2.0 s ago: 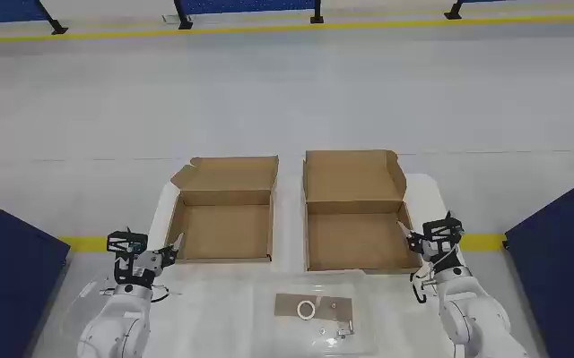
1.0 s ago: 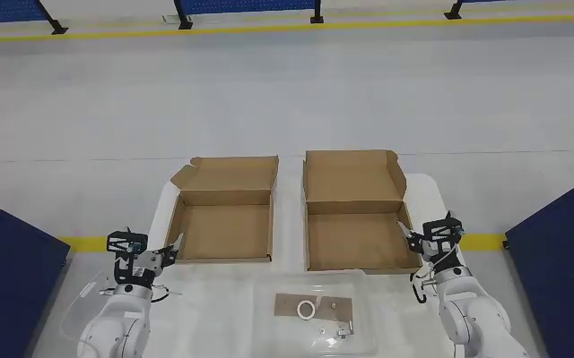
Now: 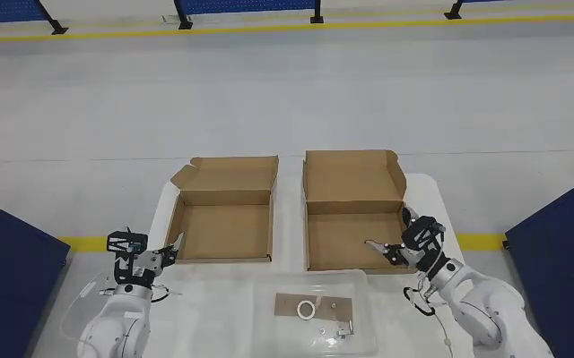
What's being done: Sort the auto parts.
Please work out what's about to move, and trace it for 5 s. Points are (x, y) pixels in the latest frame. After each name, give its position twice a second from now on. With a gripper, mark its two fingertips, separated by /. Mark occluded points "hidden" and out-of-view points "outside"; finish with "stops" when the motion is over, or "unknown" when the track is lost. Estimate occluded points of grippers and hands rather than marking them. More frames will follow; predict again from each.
robot's right gripper: (364, 243)/(405, 210) (354, 266)/(385, 224) (352, 289)/(378, 235) (345, 297)/(369, 238) (332, 319)/(344, 258) (330, 328)/(337, 267) (327, 333)/(333, 273) (331, 345)/(335, 284) (330, 342)/(336, 284) (332, 334)/(338, 292) (331, 320)/(336, 294)

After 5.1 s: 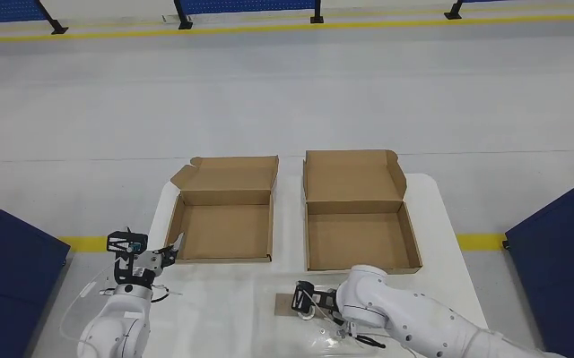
small silver metal fitting: hidden hidden hidden hidden hidden (334, 309) (334, 301) (339, 288) (371, 267) (411, 247) (430, 225)
robot's right gripper: (331, 319)/(336, 294) (331, 316)/(335, 299) (333, 312)/(334, 305) (333, 313)/(334, 312) (334, 318)/(335, 317) (332, 311)/(332, 310) (331, 308)/(331, 307) (342, 287)/(342, 287) (367, 271)/(365, 271) (425, 246)/(422, 247) (438, 221)/(436, 222)

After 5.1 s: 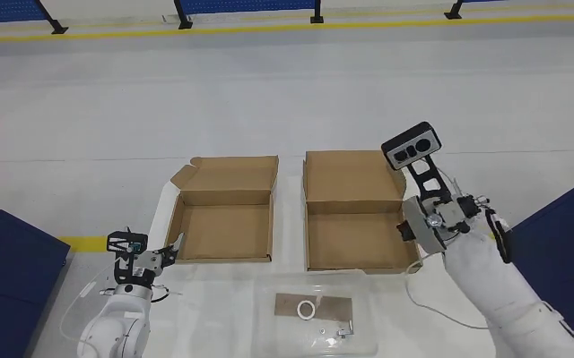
small silver metal fitting: (434, 221) (443, 214) (453, 208) (439, 200) (431, 195) (434, 193) (439, 190) (448, 186) (442, 187) (443, 195) (426, 207)
robot's right gripper: (438, 221)/(436, 222) (475, 202)/(472, 203) (435, 218)/(432, 220) (460, 193)/(457, 195) (424, 204)/(421, 206) (437, 195)/(435, 196) (440, 193)/(437, 194) (450, 189)/(447, 191) (447, 190)/(444, 191) (441, 199)/(439, 200) (446, 207)/(443, 208)

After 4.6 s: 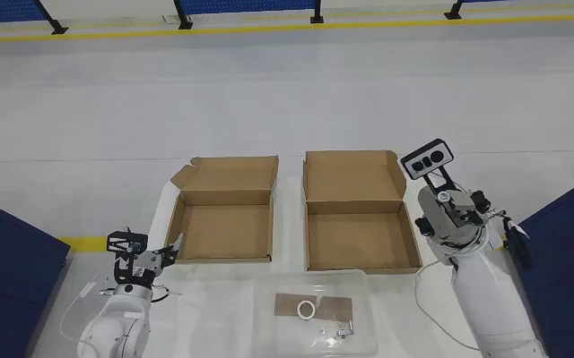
small silver metal fitting: (443, 197) (422, 210) (391, 216) (370, 218) (365, 222) (361, 226) (358, 230) hidden hidden hidden hidden
robot's right gripper: (447, 199)/(444, 201) (435, 211)/(433, 212) (394, 217)/(393, 218) (370, 219)/(370, 219) (365, 223)/(366, 223) (354, 226)/(354, 227) (358, 229)/(359, 229) (356, 234)/(357, 234) (348, 231)/(349, 231) (342, 226)/(343, 226) (341, 226)/(342, 226)

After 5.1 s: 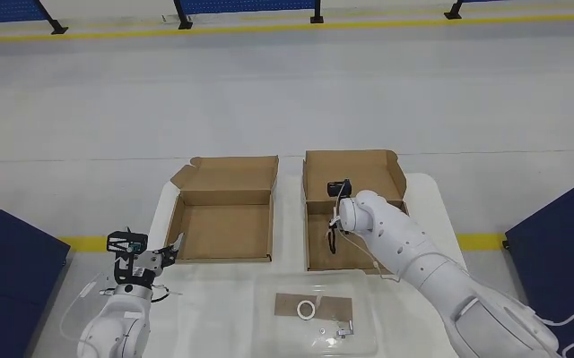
robot's right gripper: (341, 226)/(342, 226) (340, 227)/(342, 227) (331, 225)/(348, 224) (325, 230)/(366, 227) (322, 228)/(366, 220) (331, 271)/(370, 240) (328, 288)/(361, 248) (332, 321)/(350, 265) (334, 348)/(341, 286) (340, 351)/(344, 290) (344, 356)/(341, 295)

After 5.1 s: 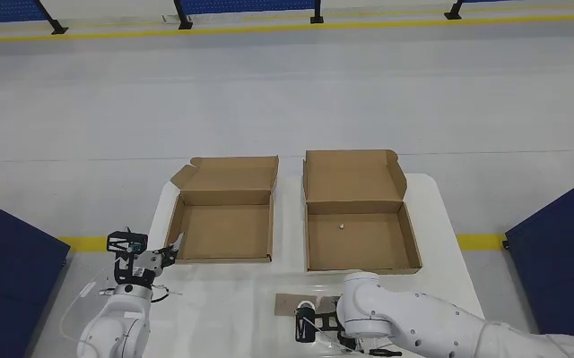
robot's right gripper: (345, 356)/(341, 296) outside/(341, 301) outside/(340, 303) (345, 342)/(342, 323) (344, 335)/(343, 328) (342, 336)/(340, 326) (346, 344)/(342, 316) (349, 338)/(346, 320) (345, 329)/(345, 325) (341, 334)/(340, 329) (341, 342)/(338, 321)

